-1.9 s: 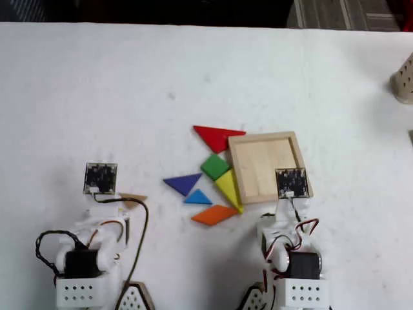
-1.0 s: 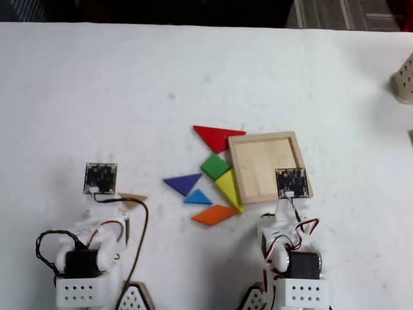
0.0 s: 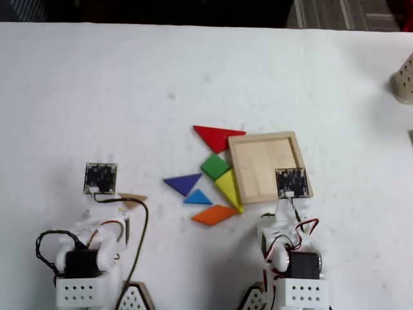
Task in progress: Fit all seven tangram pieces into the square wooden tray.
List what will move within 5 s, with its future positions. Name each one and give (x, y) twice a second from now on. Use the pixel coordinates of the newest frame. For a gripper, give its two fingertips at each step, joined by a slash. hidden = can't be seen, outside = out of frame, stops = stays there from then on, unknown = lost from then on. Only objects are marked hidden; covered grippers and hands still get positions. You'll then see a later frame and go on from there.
square wooden tray: (270, 168) (270, 168) (270, 168) (270, 168) (270, 168) (270, 168) (270, 168) (270, 168) (270, 168) (247, 171) (207, 159)
left gripper: (116, 213)/(124, 214) (116, 213)/(124, 214) (116, 213)/(124, 214) (116, 213)/(124, 214) (125, 195)/(140, 198) (134, 177)/(157, 181) (143, 159)/(173, 165) (201, 167)/(230, 174) (220, 161)/(245, 165) (212, 158)/(219, 160) (169, 148)/(176, 150)
right gripper: (265, 216)/(272, 215) (265, 216)/(272, 215) (265, 216)/(272, 215) (273, 184)/(280, 184) (273, 185)/(280, 185) (274, 187)/(281, 187) stops

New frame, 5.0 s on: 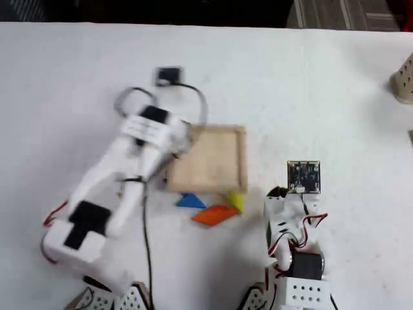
square wooden tray: (207, 159) (123, 151) (90, 150) stops
dark blue triangle: (184, 183) (184, 183) (184, 183) (184, 183) (184, 183) (184, 183) (184, 183) (184, 183) (180, 181) (175, 178) (173, 175)
left gripper: (169, 148)/(176, 150) (89, 145)/(95, 142) (55, 148)/(69, 141) (58, 149)/(76, 140) (61, 149)/(80, 139) stops
right gripper: (276, 188)/(283, 188) (276, 188)/(283, 188) (276, 188)/(283, 188) (283, 184)/(290, 184) (244, 172)/(255, 170) (217, 174)/(234, 162) (196, 180)/(219, 156) (175, 186)/(205, 150) (172, 189)/(197, 156) (172, 193)/(191, 165) (174, 185)/(196, 164)

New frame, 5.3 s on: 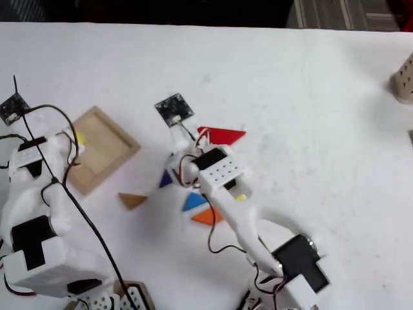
dark blue triangle: (172, 172) hidden (171, 174) hidden hidden (176, 177) (178, 179) (180, 185) (182, 190) (183, 195) (185, 198)
right gripper: (175, 180)/(199, 163) (162, 179)/(193, 174) (160, 180)/(188, 176) (158, 179)/(184, 175) (165, 181)/(185, 177) (168, 179)/(185, 174) (168, 177)/(185, 172) (167, 180)/(186, 173) (167, 182)/(186, 175) (170, 188)/(189, 183) (174, 196)/(192, 195)

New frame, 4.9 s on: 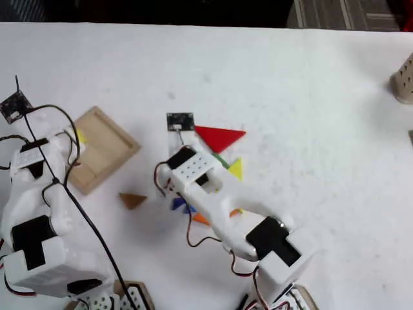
dark blue triangle: (185, 198) (183, 199) (179, 206) (176, 213) (173, 207) (170, 193) (167, 184) (166, 181) (165, 180) hidden hidden
right gripper: (174, 195)/(192, 194) (174, 195)/(190, 194) (172, 195)/(188, 192) (168, 212)/(185, 202) (167, 219)/(183, 205) (166, 203)/(181, 190) (163, 189)/(180, 178) (156, 182)/(176, 175) (152, 182)/(171, 176) stops

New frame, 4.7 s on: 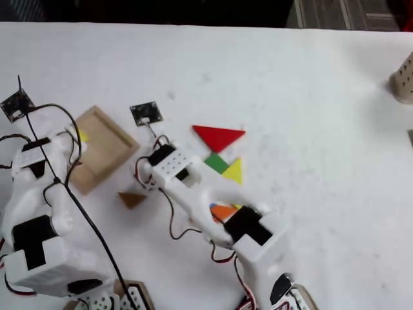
square wooden tray: (90, 150) (90, 150) (90, 150) (90, 150) (90, 150) (90, 150) (90, 150) (90, 150) (88, 150) (91, 143) (95, 139)
left gripper: (67, 147)/(86, 136) (68, 147)/(87, 136) (69, 148)/(88, 138) (69, 148)/(88, 138) (69, 148)/(88, 138) (69, 148)/(88, 138) (72, 149)/(92, 140) (79, 152)/(102, 143) (42, 155)/(61, 142) (37, 154)/(55, 141) (37, 154)/(56, 141)
right gripper: (154, 180)/(172, 173) (154, 180)/(171, 174) (157, 180)/(173, 174) (161, 179)/(175, 170) (164, 177)/(176, 165) (165, 173)/(175, 160) (166, 172)/(175, 158) (166, 174)/(177, 160) (126, 163)/(142, 143) (119, 161)/(135, 140) (134, 147)/(152, 129)

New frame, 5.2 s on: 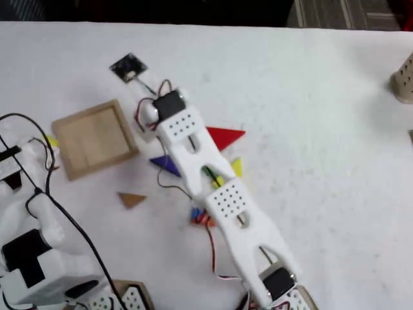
square wooden tray: (96, 139) (94, 139) (95, 139) (95, 139) (94, 140) (98, 141) (105, 145) (131, 132) (208, 148) (258, 173) (298, 197)
right gripper: (139, 139)/(159, 123) (128, 150)/(150, 134) (127, 150)/(146, 134) (130, 145)/(148, 134) (125, 142)/(141, 135) (127, 141)/(136, 136) (133, 139)/(140, 135) (157, 127)/(165, 124) (238, 137)/(245, 135) (289, 166)/(296, 164) (328, 197)/(336, 195)

